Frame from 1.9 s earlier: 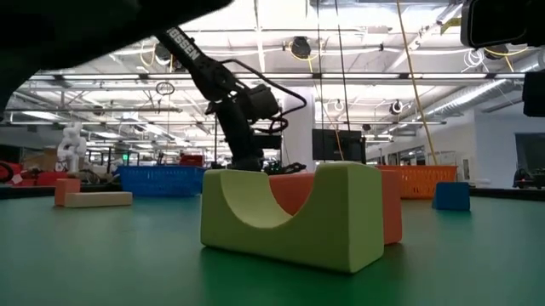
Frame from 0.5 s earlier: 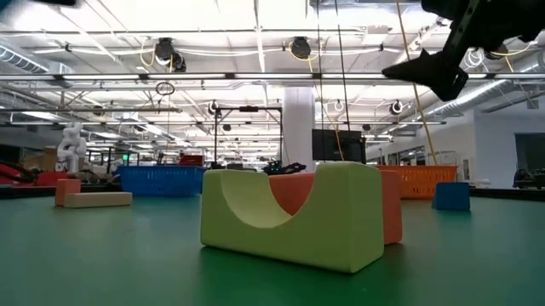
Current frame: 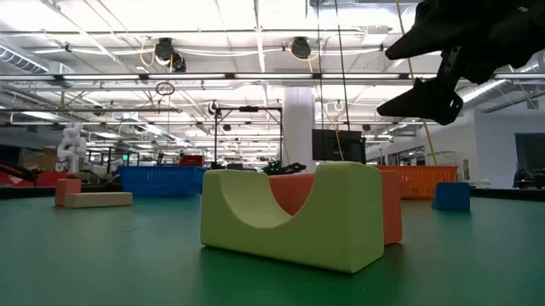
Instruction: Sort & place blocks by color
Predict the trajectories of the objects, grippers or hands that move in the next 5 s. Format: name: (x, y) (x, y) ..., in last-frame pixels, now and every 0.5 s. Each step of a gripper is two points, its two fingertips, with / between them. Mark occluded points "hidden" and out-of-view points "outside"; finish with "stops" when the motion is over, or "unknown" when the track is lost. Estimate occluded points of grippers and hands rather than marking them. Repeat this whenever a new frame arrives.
robot's left gripper: outside outside outside outside outside outside (149, 8)/outside (186, 27)/outside (230, 5)/outside (231, 30)/outside (213, 118)/(225, 113)
robot's right gripper: (386, 60)/(379, 113) (383, 65)/(379, 116) (383, 65)/(379, 116) (377, 69)/(376, 117) (376, 87)/(378, 128) (377, 129)/(386, 148) (379, 182)/(388, 178) (371, 202)/(383, 192) (378, 204)/(381, 205) (396, 73)/(393, 92) outside

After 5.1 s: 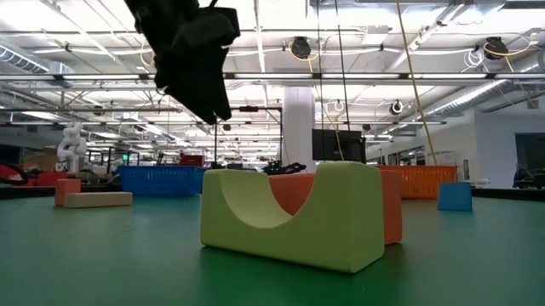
long wooden plank: hidden hidden hidden hidden hidden hidden hidden hidden (337, 128) (344, 116) (353, 101)
robot's left gripper: (215, 123)/(228, 118) (230, 117)/(245, 110) (234, 116)/(249, 112) (260, 133)/(282, 132) (266, 173)/(292, 174) (268, 183)/(293, 181) (268, 198)/(293, 198) (274, 199)/(285, 201) (309, 139)/(319, 139) (324, 116)/(335, 114) (332, 103)/(343, 98)
robot's right gripper: outside outside outside outside outside/(444, 40) outside/(420, 49) (437, 1)/(407, 56) (422, 7)/(406, 65) (375, 80)/(389, 120) (378, 73)/(391, 118) (377, 79)/(391, 123)

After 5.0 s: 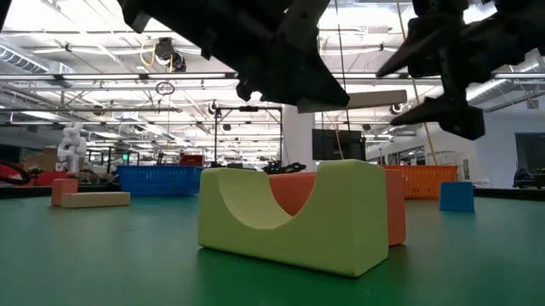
long wooden plank: (353, 101) (359, 87) (366, 103) (384, 121) (404, 137) hidden hidden hidden hidden hidden hidden
small red cube: (65, 192) (65, 192) (65, 192) (65, 192) (65, 192) (65, 192) (65, 192) (65, 192) (65, 192) (55, 193) (76, 185)
robot's left gripper: (332, 103)/(343, 98) (340, 87)/(352, 82) (333, 87)/(362, 72) (324, 100)/(360, 81) (325, 105)/(354, 90) (297, 137)/(319, 132) (122, 134)/(105, 142) (86, 152)/(41, 161) (86, 173)/(42, 184) (67, 187)/(48, 190) (74, 186)/(65, 189)
robot's right gripper: (377, 79)/(391, 123) (374, 80)/(379, 100) (379, 95)/(381, 101) (385, 103)/(387, 107) (414, 123)/(417, 125) (416, 128)/(427, 136) (403, 116)/(419, 132) stops

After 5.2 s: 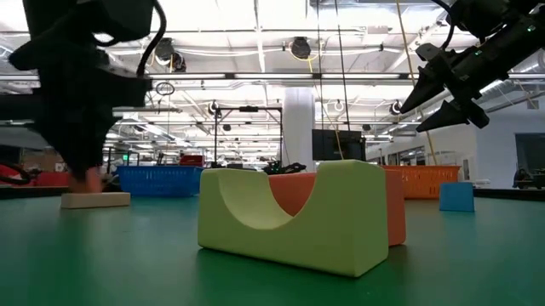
small red cube: (85, 181) (157, 132) (166, 140) (162, 155) (162, 154) (159, 155) (157, 155) (155, 154) (155, 156) (157, 151) (159, 149)
robot's left gripper: (92, 176)/(85, 178) (166, 121)/(165, 124) (168, 136)/(171, 137) (163, 153)/(168, 154) (163, 151)/(175, 153) (160, 154)/(178, 154) (161, 151)/(166, 158) (160, 148)/(163, 157) (154, 152)/(162, 155) (156, 150)/(167, 153) (163, 145)/(179, 149)
robot's right gripper: (401, 113)/(416, 130) (392, 102)/(404, 119) (387, 85)/(386, 112) (408, 13)/(393, 42) (391, 23)/(384, 49) (411, 108)/(415, 118) (462, 144)/(462, 155) (476, 140)/(445, 147) (460, 148)/(428, 150) stops

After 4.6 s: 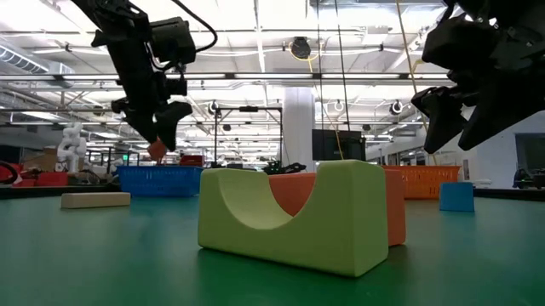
small red cube: (158, 150) (160, 148) (162, 147) (148, 153) (134, 159) hidden hidden hidden hidden hidden hidden
robot's left gripper: (158, 146)/(174, 151) (165, 145)/(176, 148) (167, 142)/(173, 144) (144, 150)/(169, 152) (137, 151)/(157, 154) (114, 168)/(134, 173) (133, 151)/(152, 155) (223, 111)/(234, 106) (267, 133)/(279, 133) (243, 182)/(255, 176) (124, 190)/(143, 190)
robot's right gripper: (458, 147)/(429, 151) (457, 146)/(428, 150) (446, 135)/(421, 144) (446, 135)/(421, 144) (446, 135)/(421, 144) (445, 136)/(420, 144) (431, 137)/(411, 145) (402, 129)/(396, 143) (382, 104)/(377, 122) stops

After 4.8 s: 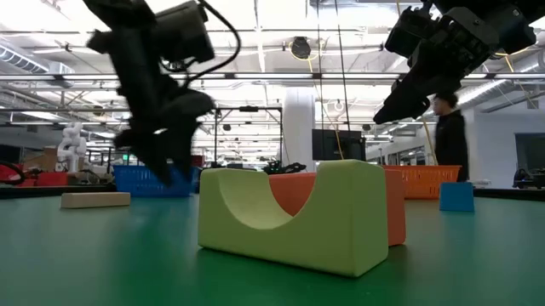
flat wooden block: (95, 200) (82, 201) (69, 201) (56, 202) (167, 174) (262, 110) (289, 73) (297, 55) (291, 72) (280, 94) (267, 118)
robot's left gripper: (173, 186)/(190, 181) (95, 193)/(116, 192) (74, 194)/(96, 193) (61, 215)/(73, 220) (164, 181)/(176, 180) (280, 101)/(289, 92) (294, 67)/(301, 58) (305, 35)/(309, 31) (295, 67)/(299, 68) (285, 94)/(289, 96) (275, 112)/(278, 116)
robot's right gripper: (386, 107)/(376, 121) (385, 106)/(376, 120) (385, 106)/(376, 120) (385, 105)/(376, 120) (374, 90)/(367, 108) (363, 69)/(357, 91) (352, 34)/(344, 58) (348, 8)/(340, 39) (330, 42)/(335, 77) (302, 60)/(309, 97) (274, 77)/(285, 110)

